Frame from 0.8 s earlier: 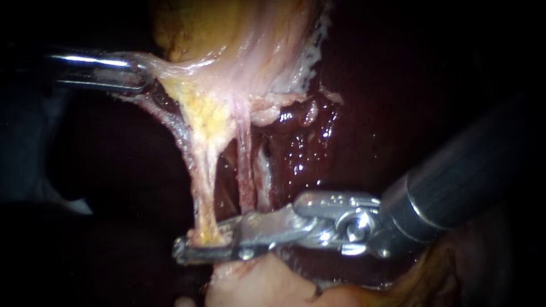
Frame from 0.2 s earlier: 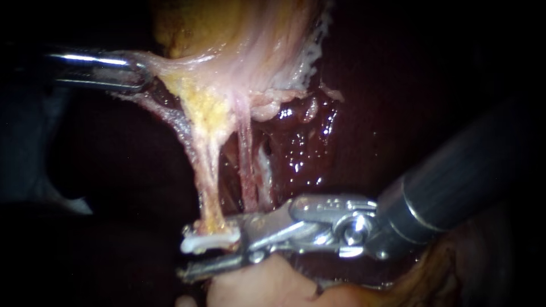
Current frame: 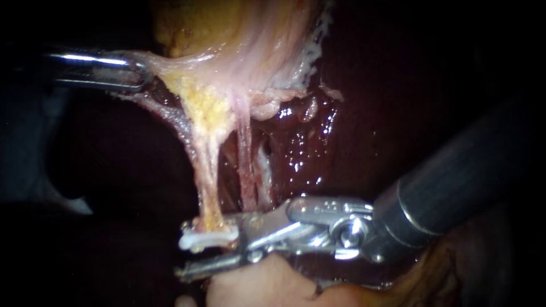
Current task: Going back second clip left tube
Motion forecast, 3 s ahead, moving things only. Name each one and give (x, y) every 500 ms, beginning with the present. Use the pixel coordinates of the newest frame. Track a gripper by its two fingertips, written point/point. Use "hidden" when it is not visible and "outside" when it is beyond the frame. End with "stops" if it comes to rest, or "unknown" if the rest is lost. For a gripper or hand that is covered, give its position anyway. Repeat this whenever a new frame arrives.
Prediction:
white surgical clip: (208, 238) (206, 215) (209, 214) (212, 213) (216, 211) (221, 210) (224, 210)
gallbladder with two tubes: (234, 69) (232, 66) (232, 66) (233, 66) (238, 67) (244, 68) (248, 68)
left gripper: (151, 70)/(147, 84) (152, 70)/(148, 84) (152, 71)/(148, 84) (153, 71)/(148, 84) (169, 83)/(165, 97) (189, 98)/(185, 113) (201, 107)/(197, 123)
right gripper: (183, 227)/(177, 275) (184, 187)/(176, 235) (228, 177)/(224, 228) (273, 167)/(272, 221) (296, 159)/(296, 214) (314, 152)/(315, 208) (324, 148)/(326, 205)

